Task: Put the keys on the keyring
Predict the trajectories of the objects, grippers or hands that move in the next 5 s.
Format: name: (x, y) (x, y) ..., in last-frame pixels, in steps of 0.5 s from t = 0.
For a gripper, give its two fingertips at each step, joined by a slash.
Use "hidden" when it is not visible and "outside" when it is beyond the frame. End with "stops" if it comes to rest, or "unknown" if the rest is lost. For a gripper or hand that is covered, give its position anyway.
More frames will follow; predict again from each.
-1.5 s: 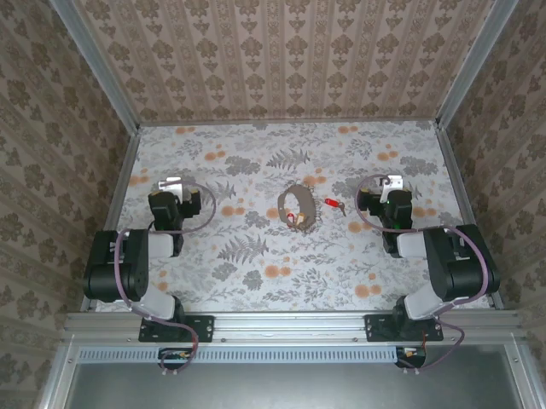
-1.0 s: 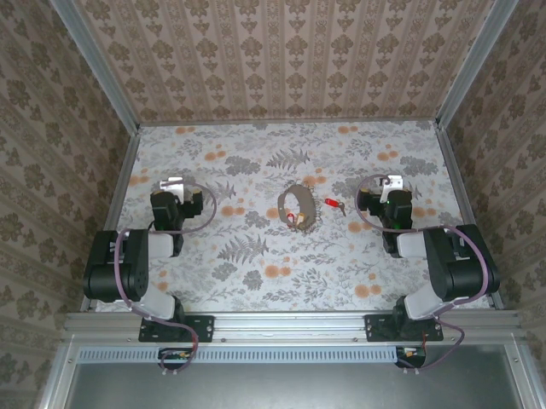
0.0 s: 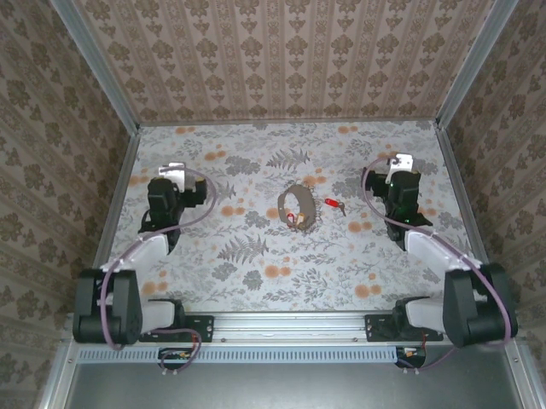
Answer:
metal key holder plate with rings: (297, 208) (297, 208) (297, 208) (294, 212) (291, 216) (286, 237) (283, 249) stops
robot's left gripper: (168, 178)/(198, 180) (231, 169)/(259, 172) (260, 199)/(283, 202) (268, 204)/(284, 208) (271, 214)/(277, 217) (267, 233)/(278, 243) (272, 215)/(281, 217) (277, 220)/(285, 221) (281, 222)/(288, 222) (283, 223)/(287, 223) (286, 224)/(287, 224)
robot's right gripper: (371, 169)/(403, 172) (353, 182)/(383, 185) (350, 186)/(379, 188) (349, 185)/(379, 188) (351, 180)/(381, 182) (346, 187)/(376, 188) (335, 200)/(363, 200) stops

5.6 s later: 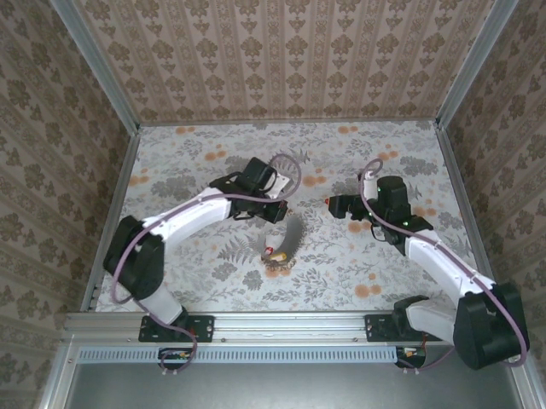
metal key holder plate with rings: (282, 241) (288, 228) (278, 240) (277, 243) (275, 246) (274, 247) (275, 245) (275, 243) (275, 240) (274, 237) (273, 235)
robot's left gripper: (284, 213)/(284, 213) (277, 214)/(277, 214) (276, 220)/(276, 220) (275, 223)/(275, 223) (274, 226)/(274, 226) (277, 227)/(277, 227) (275, 224)/(275, 227) (266, 220)/(267, 229) (269, 211)/(270, 219) stops
robot's right gripper: (331, 199)/(357, 197) (311, 209)/(323, 194) (288, 217)/(291, 207) (287, 224)/(289, 215) (283, 229)/(285, 219) (278, 230)/(279, 223) (277, 225)/(277, 225) (277, 216)/(278, 215) (276, 215)/(276, 214) stops

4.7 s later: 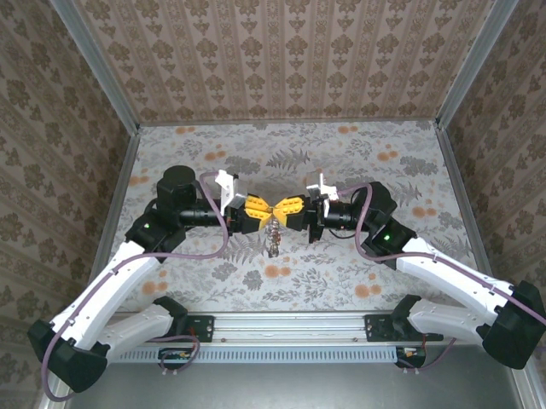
metal key holder plate with rings: (273, 235) (273, 234) (272, 233) (274, 231) (274, 233) (276, 237) (276, 241) (275, 244) (277, 238) (280, 229) (279, 226)
robot's left gripper: (270, 211)/(271, 217) (269, 211)/(269, 217) (269, 209)/(269, 217) (271, 214)/(271, 214) (273, 211)/(273, 212) (268, 222)/(268, 222) (269, 226)/(269, 226) (271, 226)/(271, 226) (266, 216)/(267, 225) (268, 203)/(270, 213) (274, 198)/(275, 209)
robot's right gripper: (274, 211)/(274, 211) (275, 212)/(275, 212) (275, 214)/(275, 213) (276, 213)/(276, 212) (288, 215)/(292, 201) (287, 223)/(289, 210) (278, 227)/(279, 216) (276, 226)/(276, 221) (279, 217)/(279, 216) (281, 203)/(281, 202) (282, 201)/(282, 201)

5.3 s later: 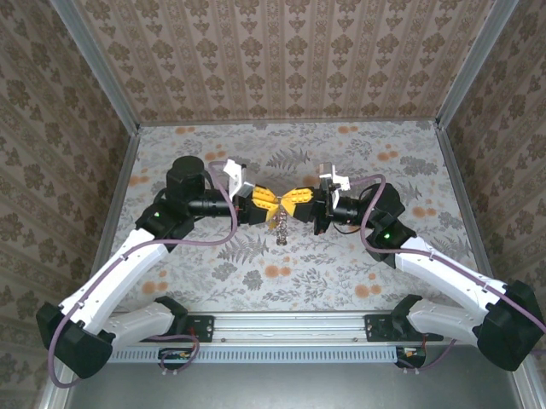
metal key holder plate with rings: (281, 223) (280, 224) (280, 227) (282, 225) (281, 225) (280, 228) (281, 234) (282, 239) stops
robot's left gripper: (278, 202)/(278, 208) (277, 202)/(278, 208) (271, 199)/(272, 208) (277, 197)/(278, 204) (277, 202)/(277, 202) (278, 214)/(278, 214) (279, 219)/(279, 219) (278, 223)/(278, 223) stops
robot's right gripper: (282, 200)/(282, 199) (283, 200)/(283, 200) (283, 201)/(283, 200) (283, 201)/(283, 200) (282, 210)/(285, 197) (292, 219)/(295, 206) (286, 219)/(288, 208) (283, 221)/(284, 214) (280, 222)/(280, 220) (283, 227)/(283, 221) (283, 225)/(284, 216)

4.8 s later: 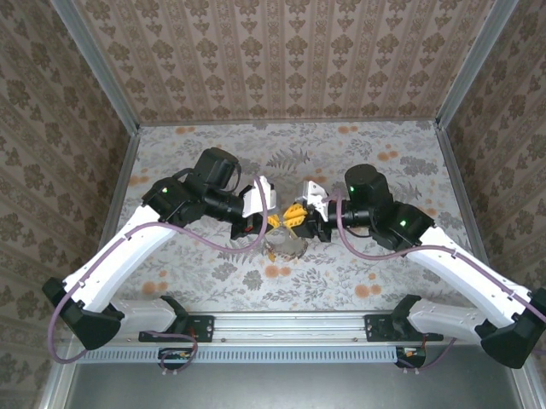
metal key holder plate with rings: (285, 241) (282, 239) (281, 242) (281, 244) (278, 247) (269, 257) (266, 243) (259, 245) (271, 244) (282, 244) (277, 239)
robot's left gripper: (279, 225)/(279, 225) (278, 225)/(278, 225) (276, 229)/(276, 229) (276, 229)/(276, 229) (276, 228)/(276, 228) (275, 228)/(275, 229) (266, 219)/(267, 228) (271, 213)/(272, 220) (273, 217)/(273, 222) (271, 226)/(271, 226) (269, 228)/(269, 228)
robot's right gripper: (284, 224)/(284, 217) (284, 224)/(286, 214) (286, 213)/(289, 202) (282, 224)/(283, 212) (279, 231)/(280, 219) (279, 227)/(279, 227) (281, 225)/(281, 224) (278, 220)/(278, 219) (278, 216)/(278, 215) (280, 217)/(282, 210) (282, 224)/(286, 210)

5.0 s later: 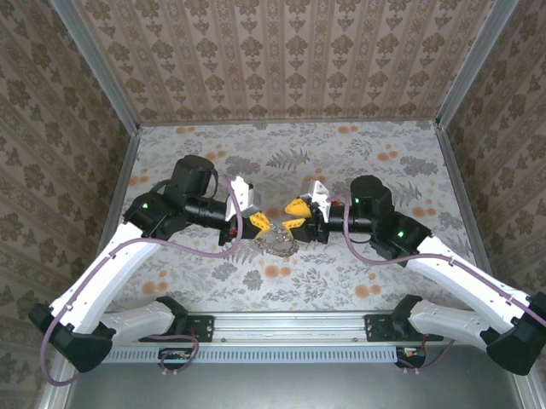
robot's right gripper: (283, 224)/(286, 210) (280, 235)/(282, 220) (277, 235)/(278, 223) (278, 226)/(278, 225) (276, 218)/(276, 217) (277, 218)/(278, 215) (286, 226)/(290, 212) (283, 233)/(286, 218) (279, 236)/(281, 224) (278, 230)/(278, 229) (279, 226)/(279, 226)

